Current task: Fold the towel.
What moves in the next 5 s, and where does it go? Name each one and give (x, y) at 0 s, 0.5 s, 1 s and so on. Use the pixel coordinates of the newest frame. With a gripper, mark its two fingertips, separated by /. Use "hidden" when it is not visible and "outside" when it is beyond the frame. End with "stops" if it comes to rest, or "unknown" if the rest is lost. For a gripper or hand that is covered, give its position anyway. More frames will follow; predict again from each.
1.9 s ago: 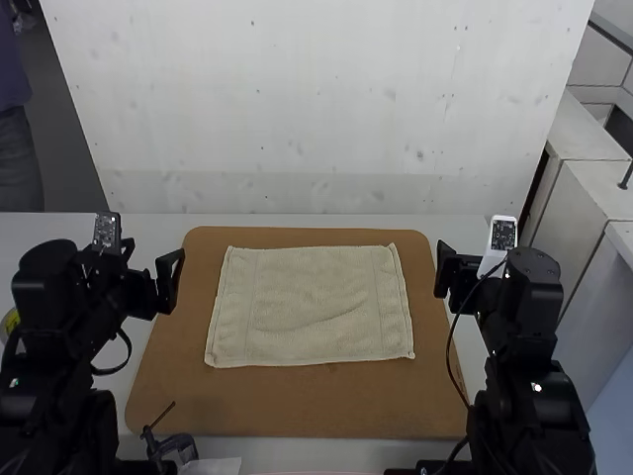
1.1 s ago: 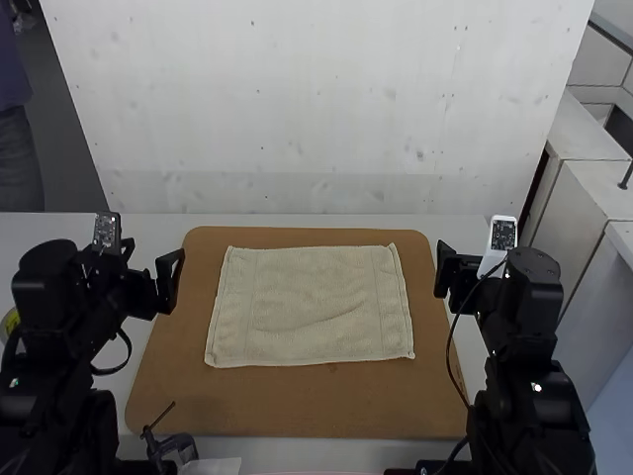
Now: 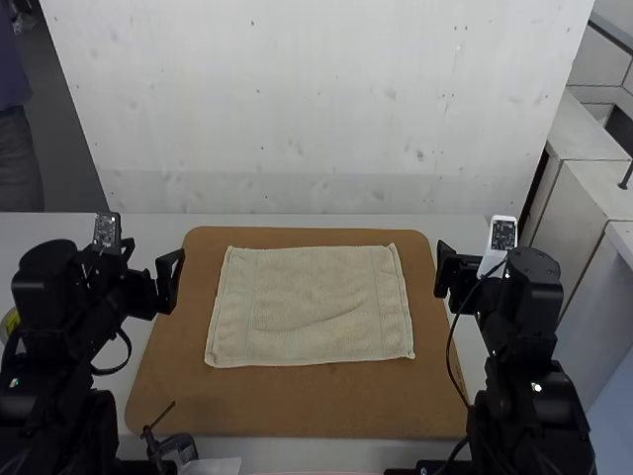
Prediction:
left gripper: (181, 252)/(131, 241) (181, 251)/(131, 240) (177, 246)/(126, 237) (173, 241)/(120, 234) (169, 239)/(116, 234) (182, 253)/(136, 248) (186, 255)/(143, 251) (187, 252)/(146, 248) (197, 250)/(160, 246) (219, 255)/(189, 251) (238, 256)/(209, 251)
right gripper: (441, 243)/(491, 251) (441, 243)/(491, 251) (439, 243)/(489, 251) (436, 249)/(486, 255) (432, 262)/(483, 264) (416, 240)/(458, 244) (383, 264)/(414, 264) (380, 259)/(409, 259) (381, 254)/(398, 255) (384, 255)/(391, 256) (385, 258)/(392, 259)

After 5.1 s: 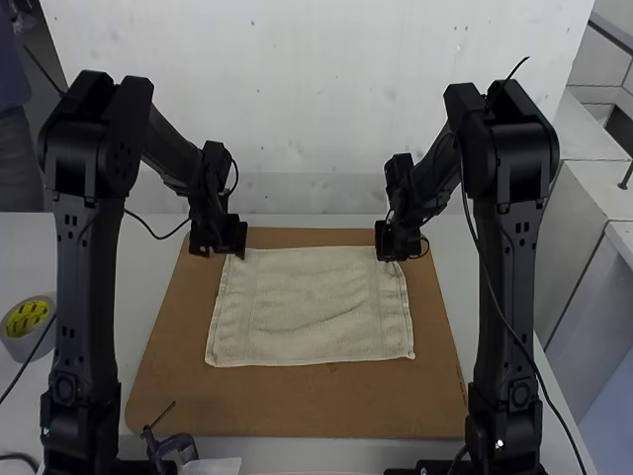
beige towel: (311, 306) (311, 308) (312, 310) (316, 275) (319, 269) (318, 288) (318, 299) (318, 304) stops
left gripper: (241, 256)/(213, 251) (238, 260)/(221, 256) (235, 263)/(229, 261) (235, 206)/(228, 204) (234, 212)/(228, 210) (229, 258)/(222, 256) (225, 286)/(219, 284) (222, 299)/(215, 298) (225, 297)/(217, 296) (228, 295)/(219, 294) (221, 263)/(199, 265)
right gripper: (386, 258)/(393, 259) (389, 260)/(396, 261) (392, 262)/(399, 263) (397, 218)/(404, 219) (403, 216)/(409, 217) (408, 258)/(415, 259) (411, 273)/(418, 274) (410, 279)/(417, 280) (405, 285)/(418, 286) (401, 290)/(418, 292) (398, 298)/(422, 301)

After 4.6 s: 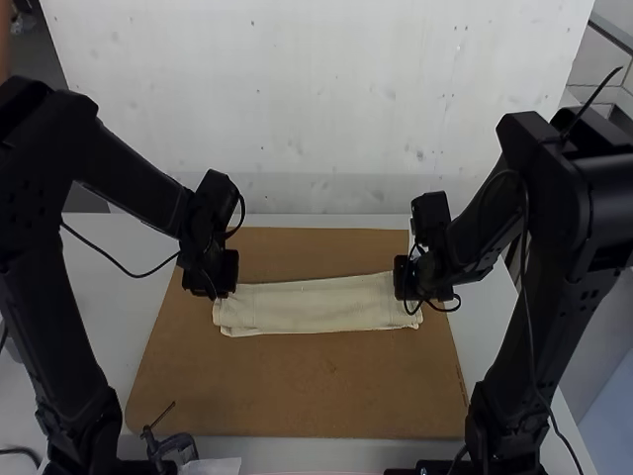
beige towel: (318, 306) (318, 307) (318, 309) (327, 306) (371, 298) (412, 294) (388, 294) (371, 291) (362, 289) stops
left gripper: (228, 295)/(220, 294) (220, 255)/(194, 258) (212, 224)/(174, 230) (210, 226)/(172, 232) (208, 226)/(169, 232) (203, 228)/(163, 234) (201, 233)/(161, 237) (201, 234)/(161, 239) (201, 236)/(161, 240) stops
right gripper: (401, 291)/(418, 293) (398, 300)/(423, 303) (397, 306)/(423, 311) (410, 301)/(418, 303) (453, 289)/(460, 292) (489, 281)/(496, 284) (415, 277)/(422, 277) (367, 265)/(375, 264) (336, 265)/(346, 264) (325, 229)/(357, 227) (329, 279)/(357, 274)

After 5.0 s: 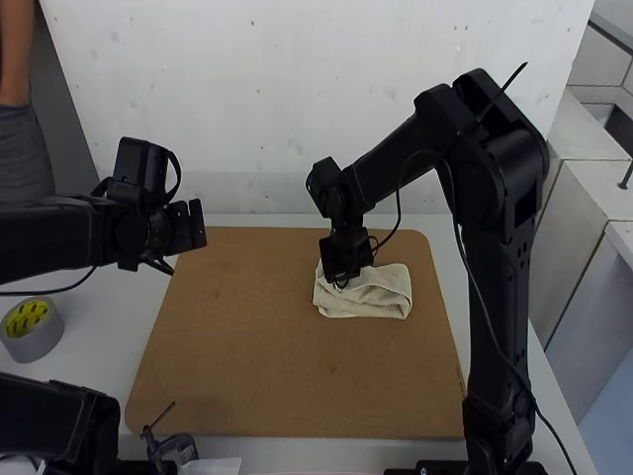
left gripper: (203, 238)/(163, 242) (203, 238)/(164, 242) (204, 237)/(164, 241) (203, 241)/(164, 244) (207, 242)/(165, 242) (208, 234)/(163, 233) (203, 224)/(157, 223) (199, 214)/(151, 213) (183, 214)/(130, 216) (165, 218)/(107, 222) (158, 236)/(99, 238)
right gripper: (329, 279)/(357, 274) (321, 285)/(338, 281) (314, 286)/(327, 282) (328, 248)/(358, 243) (382, 213)/(420, 213) (419, 207)/(461, 213) (432, 215)/(477, 224) (445, 222)/(492, 235) (449, 223)/(497, 237) (450, 222)/(500, 236) (447, 235)/(497, 248)

